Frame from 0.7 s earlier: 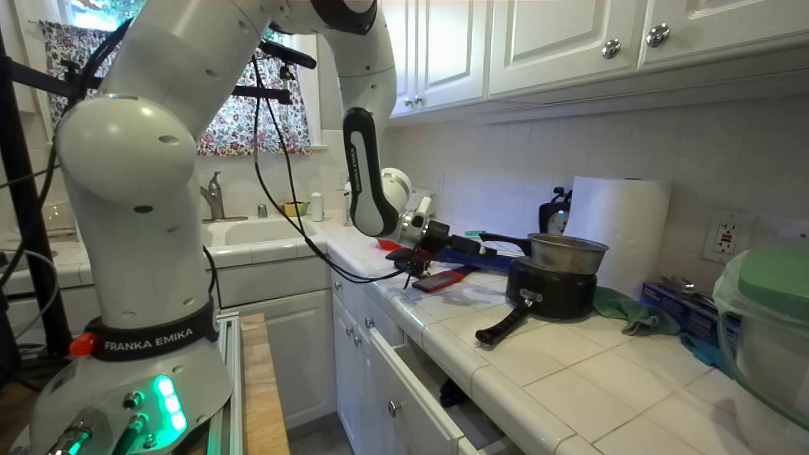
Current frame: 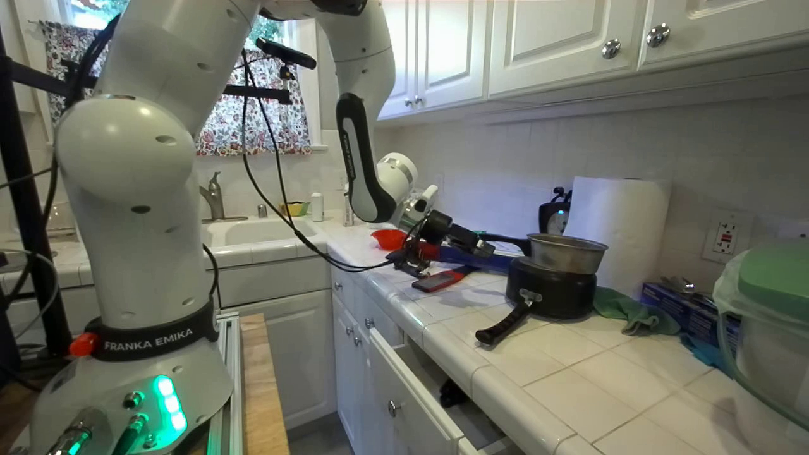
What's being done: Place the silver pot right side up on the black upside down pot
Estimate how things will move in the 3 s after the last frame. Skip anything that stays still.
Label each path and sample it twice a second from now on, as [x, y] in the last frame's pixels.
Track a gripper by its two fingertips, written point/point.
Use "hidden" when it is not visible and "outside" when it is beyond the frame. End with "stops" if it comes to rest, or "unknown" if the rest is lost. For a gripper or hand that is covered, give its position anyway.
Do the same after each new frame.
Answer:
gripper: [492, 250]/[487, 255] [497, 242]/[488, 249] [506, 235]/[491, 243] [515, 221]/[499, 227] [525, 205]/[510, 209] [528, 196]/[513, 199] [529, 193]/[515, 195]

